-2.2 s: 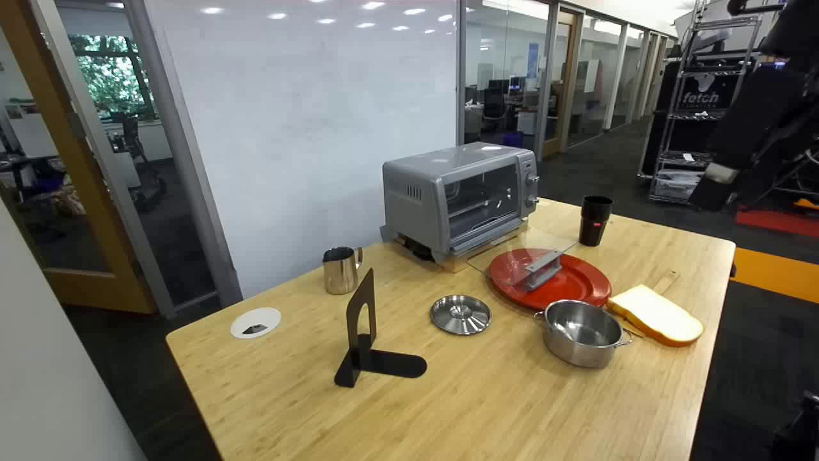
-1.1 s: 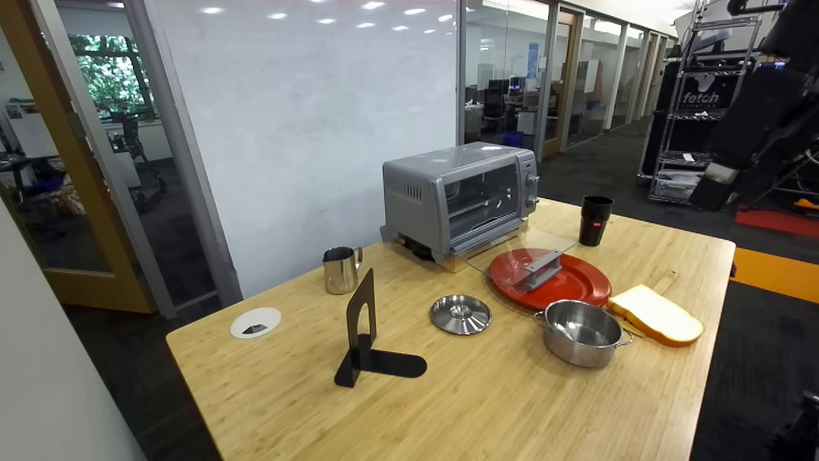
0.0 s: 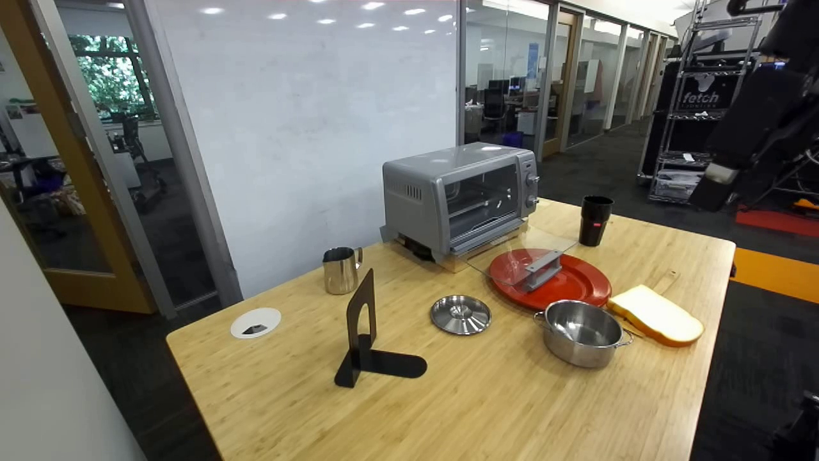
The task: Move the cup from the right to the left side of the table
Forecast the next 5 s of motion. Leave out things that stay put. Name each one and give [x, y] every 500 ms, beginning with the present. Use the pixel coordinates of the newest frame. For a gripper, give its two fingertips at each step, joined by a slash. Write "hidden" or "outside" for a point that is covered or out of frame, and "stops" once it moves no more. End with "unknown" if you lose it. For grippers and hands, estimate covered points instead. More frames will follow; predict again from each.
black robot gripper: [703, 207]/[741, 202] [703, 207]/[741, 202] [703, 207]/[741, 202] [703, 207]/[741, 202] [703, 207]/[741, 202] [703, 207]/[741, 202] [703, 174]/[750, 191] [733, 166]/[757, 191] [718, 170]/[757, 188] [720, 163]/[762, 180] [724, 150]/[771, 167]

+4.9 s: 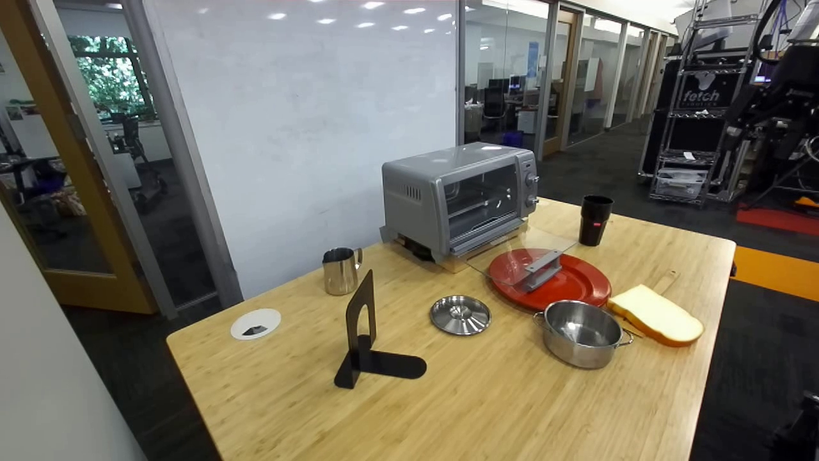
black robot gripper: [726, 151]/[772, 169] [719, 147]/[771, 162] [704, 146]/[757, 159] [685, 146]/[737, 158] [670, 146]/[722, 157] [654, 153]/[702, 162] [629, 165]/[671, 171] [613, 175]/[653, 179] [605, 184]/[644, 186] [598, 192]/[635, 194] [603, 196]/[640, 200]

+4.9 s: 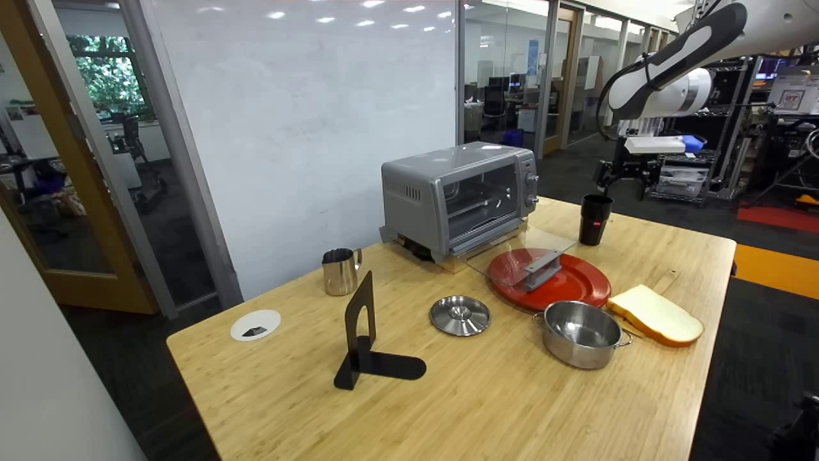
black cup: [594, 220] [594, 220] [594, 220] [594, 220] [592, 218] [587, 210] [583, 176] [572, 142] [563, 136] [564, 137] [552, 142]
black robot gripper: [603, 196]/[640, 200] [604, 198]/[642, 202] [600, 200]/[632, 204] [595, 202]/[622, 207] [595, 202]/[605, 204] [592, 195]/[597, 197] [590, 160]/[595, 162] [580, 122]/[585, 123] [571, 116]/[576, 116] [571, 116]/[576, 116] [558, 120]/[563, 119]

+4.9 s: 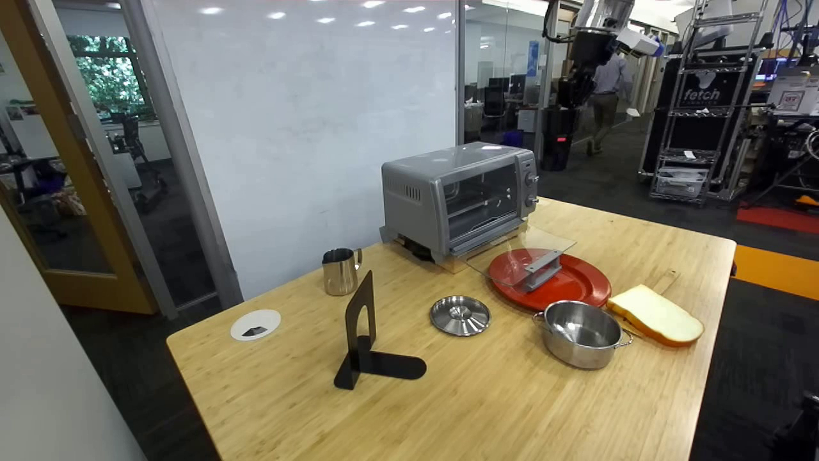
black cup: [558, 140] [513, 154] [465, 155] [440, 164] [432, 189] [420, 192] [414, 193] [414, 194] [400, 205] [386, 225] [391, 243]
black robot gripper: [564, 118]/[569, 118] [519, 131]/[523, 129] [469, 131]/[472, 128] [443, 140]/[447, 138] [435, 166]/[437, 163] [422, 169]/[425, 166] [417, 169]/[419, 166] [416, 170]/[418, 167] [401, 179]/[403, 177] [385, 198]/[388, 196] [389, 216]/[392, 214]

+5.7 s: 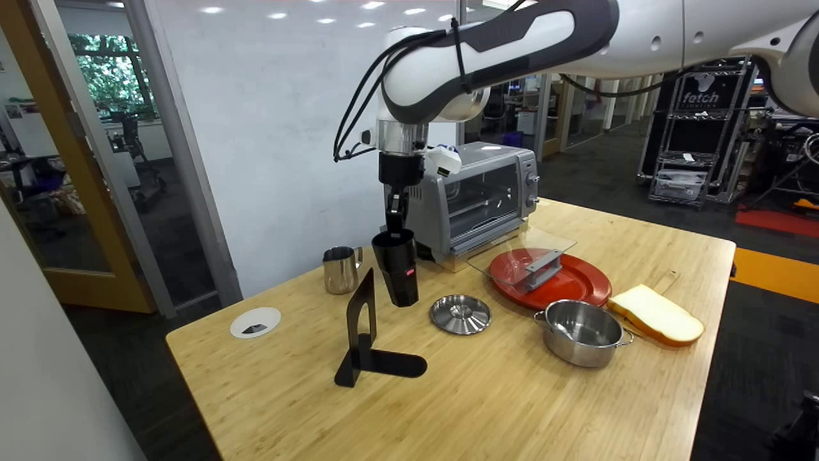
black cup: [398, 266] [401, 275] [398, 280] [393, 285] [391, 284] stops
black robot gripper: [394, 241]/[397, 238] [398, 250]/[400, 247] [394, 256]/[397, 253] [389, 262]/[392, 257] [385, 262]/[389, 254] [381, 263]/[386, 252] [375, 242]/[381, 228] [367, 201]/[374, 186] [345, 177]/[356, 162] [344, 178]/[357, 164] [363, 188]/[372, 174]

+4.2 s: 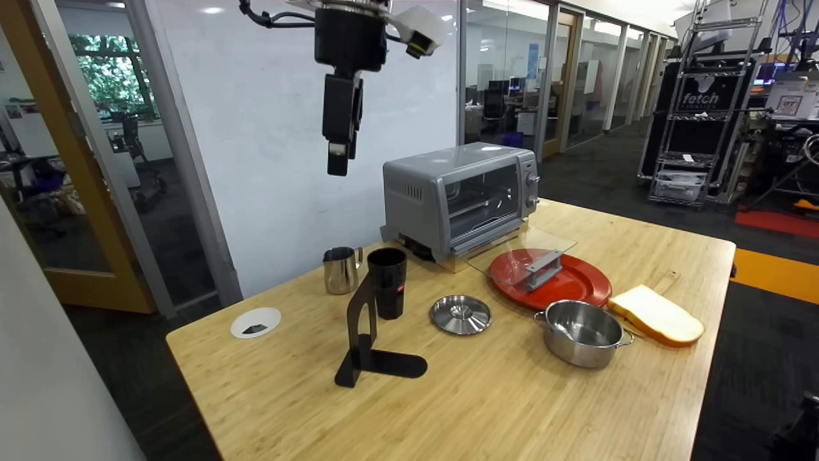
black robot gripper: [337, 174]/[349, 159] [350, 180]/[361, 167] [373, 194]/[380, 178] [390, 207]/[394, 188] [400, 221]/[401, 197] [532, 257]/[503, 215] [663, 292]/[605, 233] [774, 313]/[705, 248] [814, 315]/[747, 252] outside outside

